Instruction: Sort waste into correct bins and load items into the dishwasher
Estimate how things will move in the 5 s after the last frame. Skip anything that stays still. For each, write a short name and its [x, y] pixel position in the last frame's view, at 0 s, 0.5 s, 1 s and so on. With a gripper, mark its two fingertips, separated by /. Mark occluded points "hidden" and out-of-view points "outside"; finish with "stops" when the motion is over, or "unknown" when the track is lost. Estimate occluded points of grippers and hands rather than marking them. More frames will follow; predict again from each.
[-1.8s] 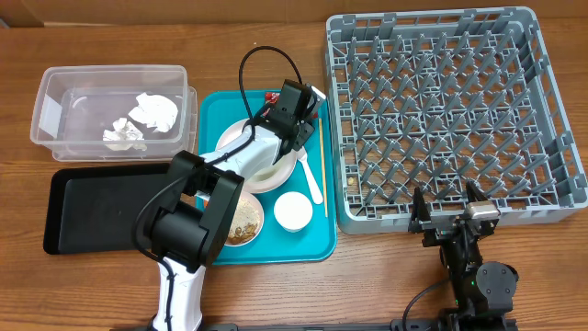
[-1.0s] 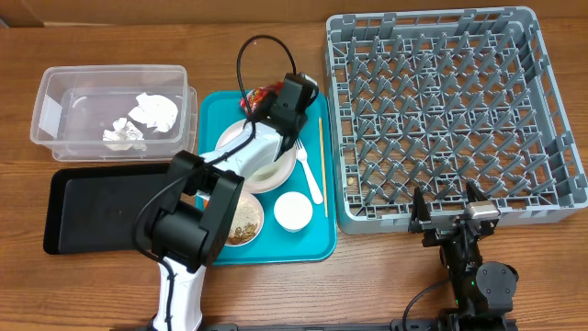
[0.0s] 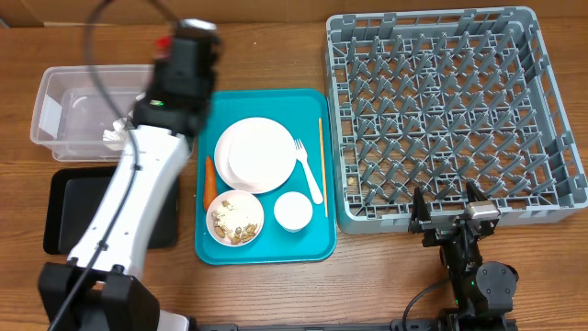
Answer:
red snack wrapper: [171, 50] [108, 84] hidden hidden hidden hidden hidden [96, 118] stops
robot's left gripper: [165, 72]/[166, 72] [89, 106]/[89, 106] [96, 121]/[96, 120] [98, 114]/[99, 114] [102, 116]/[104, 115] [86, 118]/[118, 109] [107, 85]/[159, 72] [185, 156]/[211, 153] [188, 179]/[207, 173] [196, 191]/[214, 184] [200, 183]/[212, 179]

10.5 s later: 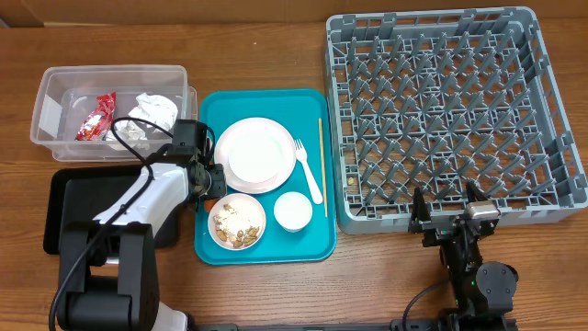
orange carrot: [210, 185] [204, 170] [196, 158] [166, 164] [112, 187] [93, 211] [102, 226] stops
robot's left gripper: [205, 190]/[214, 188] [199, 171]/[208, 170] [192, 158]/[202, 156] [165, 164]/[175, 159] [107, 197]/[114, 189] [97, 223]/[103, 213] [102, 235]/[104, 225] [100, 236]/[102, 227] [101, 236]/[102, 226] [102, 243]/[106, 216] [95, 208]/[99, 191]

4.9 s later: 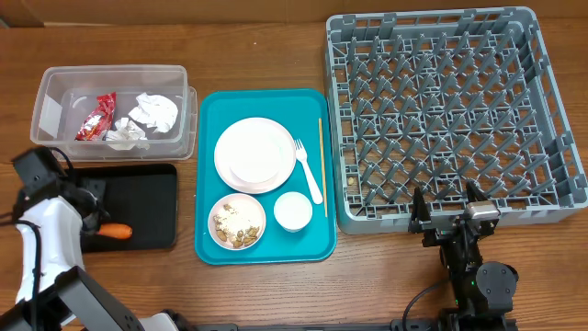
robot's left gripper: [95, 213]/[100, 192] [116, 190]/[116, 190] [163, 185]/[163, 185] [234, 183]/[235, 183] [266, 202]/[269, 202] [258, 212]/[261, 212] [258, 226]/[260, 226] stops

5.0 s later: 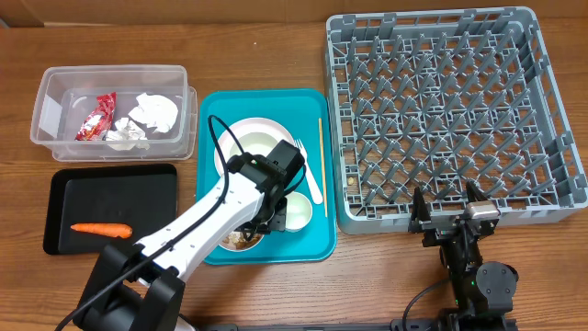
robot's left gripper: [258, 225]/[258, 225] [265, 222]/[266, 222] [266, 221]/[272, 222] [264, 224]/[270, 224] [261, 223]/[272, 224] [263, 222]/[273, 222] [263, 222]/[273, 222] [261, 222]/[272, 222] [258, 224]/[271, 225] [258, 221]/[271, 221] [254, 219]/[269, 219]

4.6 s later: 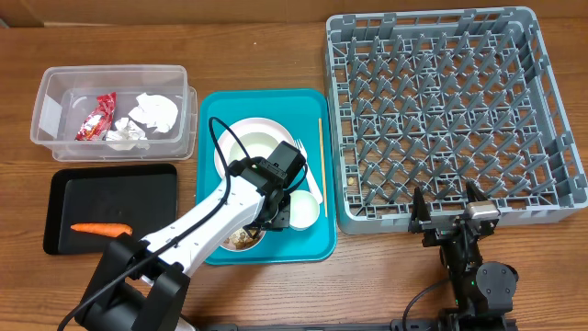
pink bowl with food scraps: [238, 222] [239, 222] [239, 222] [239, 222] [238, 222] [234, 220] [233, 219] [230, 220] [230, 212] [220, 192] [191, 179]
robot's left gripper: [257, 220]/[271, 221] [254, 219]/[269, 219] [256, 219]/[270, 219] [254, 220]/[271, 220] [256, 220]/[266, 220] [258, 220]/[264, 220] [260, 221]/[260, 221] [256, 224]/[257, 224] [257, 216]/[258, 216] [255, 196]/[256, 196] [203, 178]/[203, 178]

